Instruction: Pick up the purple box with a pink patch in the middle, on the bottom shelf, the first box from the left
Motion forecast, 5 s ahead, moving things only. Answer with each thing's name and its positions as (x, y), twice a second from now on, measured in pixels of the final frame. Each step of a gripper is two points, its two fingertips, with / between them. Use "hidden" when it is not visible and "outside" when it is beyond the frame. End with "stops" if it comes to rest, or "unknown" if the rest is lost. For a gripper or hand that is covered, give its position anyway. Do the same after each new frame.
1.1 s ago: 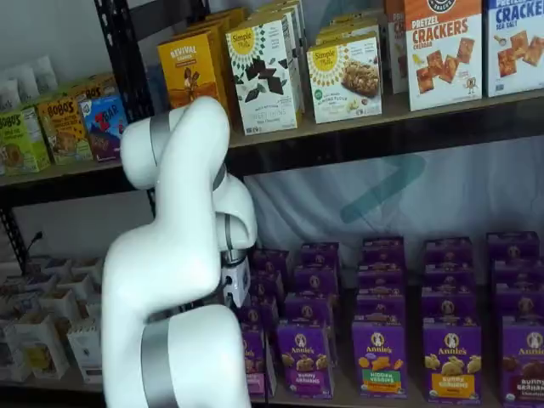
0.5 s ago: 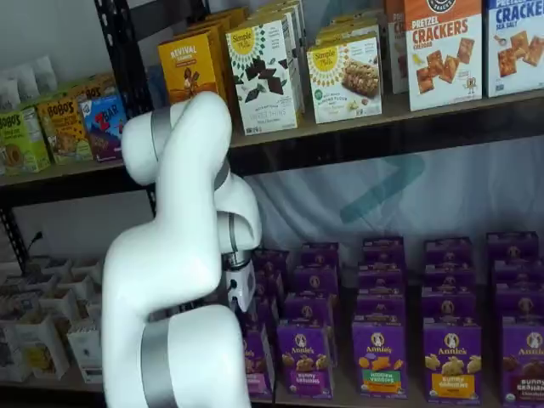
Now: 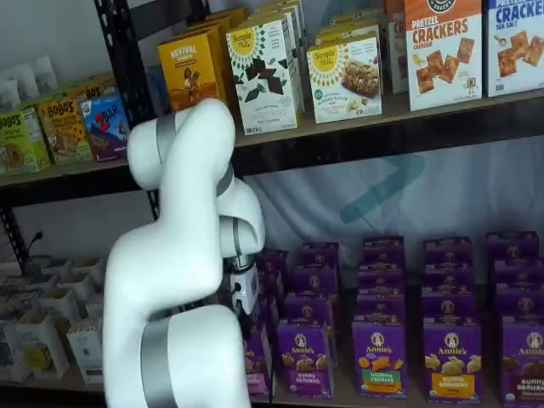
gripper: (247, 336)/(256, 312) (251, 342)/(260, 318) (252, 351)/(261, 327) (252, 354)/(260, 332) (253, 354)/(259, 337) (253, 355)/(259, 340) (254, 355)/(259, 343) (256, 354)/(260, 344) (255, 353)/(259, 343) (250, 351)/(254, 340) (244, 348)/(248, 336)

